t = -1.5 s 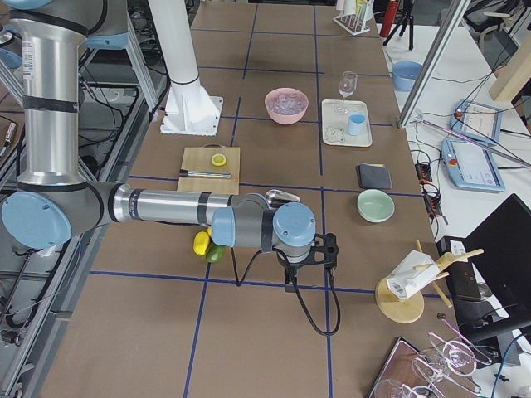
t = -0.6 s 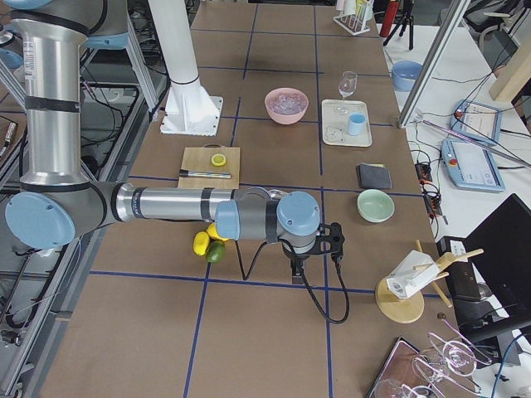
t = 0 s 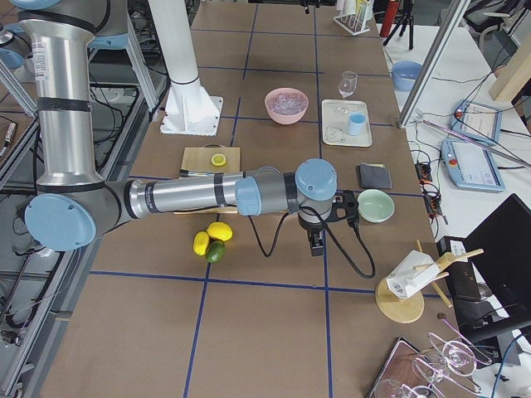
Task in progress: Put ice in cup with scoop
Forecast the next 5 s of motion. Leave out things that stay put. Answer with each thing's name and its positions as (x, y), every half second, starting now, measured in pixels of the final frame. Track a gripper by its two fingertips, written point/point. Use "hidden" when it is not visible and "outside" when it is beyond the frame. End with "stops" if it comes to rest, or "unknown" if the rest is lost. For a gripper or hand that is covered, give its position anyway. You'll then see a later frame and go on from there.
metal scoop: hidden hidden hidden (278, 201) (278, 201) (278, 201) (278, 201) (278, 199) (284, 190) (301, 164) (316, 137)
robot's left gripper: (316, 9)/(306, 15) (314, 31)/(300, 35) (311, 43)/(296, 45) (310, 48)/(295, 49) stops
robot's right gripper: (309, 220)/(314, 249) (302, 214)/(305, 241) (295, 193)/(295, 216) (270, 183)/(266, 205) (254, 189)/(250, 209) (253, 193)/(250, 212) (252, 195)/(250, 211) (251, 200)/(250, 205) (257, 189)/(256, 193) (271, 173)/(272, 177) (293, 148)/(295, 152)

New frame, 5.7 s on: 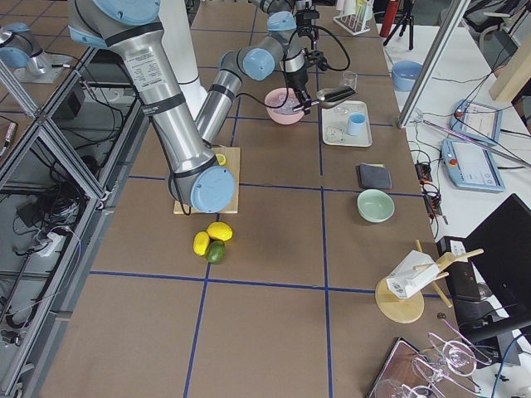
metal scoop: (330, 98) (323, 100) (316, 103) (305, 106) (296, 107) (292, 106) (289, 105) stops
robot's left gripper: (311, 50)/(295, 52) (310, 51)/(295, 52) (309, 54)/(294, 55) (304, 63)/(288, 63) (297, 80)/(281, 79) (292, 87)/(275, 86) (291, 91)/(274, 91) stops
robot's right gripper: (305, 111)/(307, 114) (306, 115)/(309, 117) (303, 119)/(307, 120) (288, 120)/(292, 121) (283, 116)/(287, 117) (281, 114)/(286, 114) (278, 113)/(283, 114) (281, 109)/(285, 110) (284, 111)/(289, 111) stops

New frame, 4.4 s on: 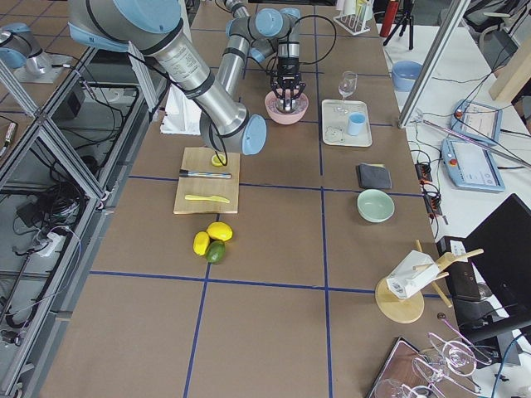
robot's right gripper: (284, 110)/(290, 111) (287, 108)/(292, 109) (284, 108)/(289, 108) (281, 108)/(286, 109) (282, 107)/(286, 107) (282, 105)/(287, 106) (281, 108)/(286, 108) (283, 113)/(287, 113) (282, 120)/(287, 120) (282, 125)/(286, 125) (281, 126)/(286, 126)

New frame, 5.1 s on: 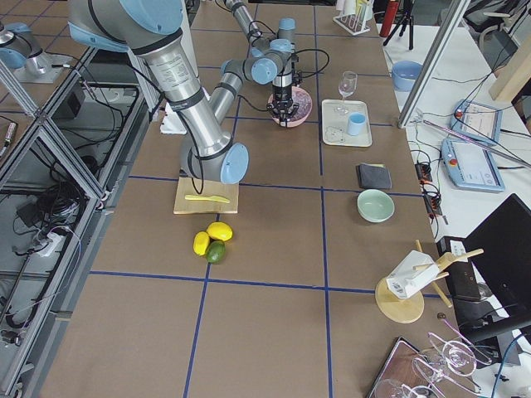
metal scoop: (287, 109) (288, 109) (291, 107) (297, 102) (304, 97) (317, 92) (327, 103) (335, 119) (336, 121) (335, 119) (337, 116)
robot's left gripper: (295, 93)/(278, 93) (295, 93)/(278, 93) (296, 92)/(279, 93) (297, 92)/(280, 92) (300, 88)/(283, 89) (308, 73)/(292, 75) (320, 47)/(306, 51) (325, 13)/(314, 20) outside/(314, 5) outside/(310, 4) outside/(309, 4)
robot's right gripper: (281, 126)/(285, 126) (280, 127)/(284, 128) (282, 125)/(287, 125) (285, 124)/(289, 125) (292, 115)/(296, 117) (300, 110)/(304, 112) (315, 119)/(319, 121) (319, 131)/(322, 133) (317, 130)/(320, 133) (314, 122)/(317, 124) (319, 114)/(322, 116)

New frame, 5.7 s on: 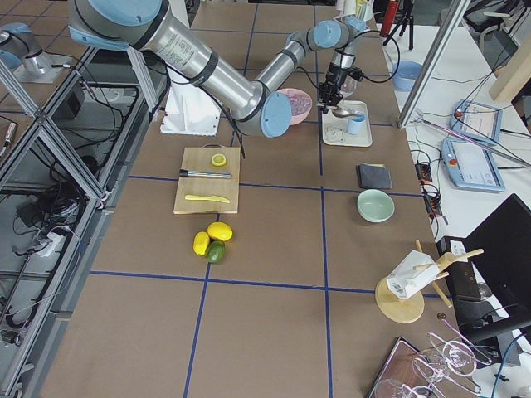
metal scoop: (340, 113) (343, 112) (346, 111) (348, 110) (333, 127) (317, 145) (304, 163) (291, 182) (280, 196) stops
robot's right gripper: (321, 112)/(324, 114) (321, 110)/(324, 112) (319, 106)/(322, 108) (327, 108)/(329, 110) (317, 125)/(319, 128) (289, 142)/(289, 145) (273, 169)/(272, 173) (258, 186)/(257, 190) (255, 193)/(254, 197) stops

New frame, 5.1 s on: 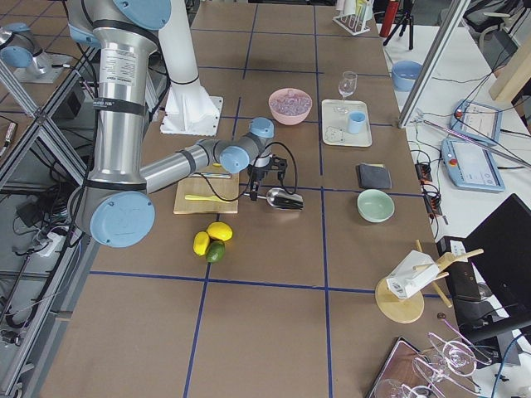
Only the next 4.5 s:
robot's left gripper: outside/(308, 5) outside/(308, 5) outside/(307, 6) outside/(302, 4) outside stops
robot's right gripper: (255, 190)/(254, 199) (261, 172)/(260, 190) (273, 194)/(277, 216) (276, 227)/(283, 252) (279, 235)/(285, 260) (276, 237)/(278, 265) (275, 240)/(274, 270) (284, 239)/(282, 269) (284, 245)/(284, 276) (283, 260)/(283, 291)

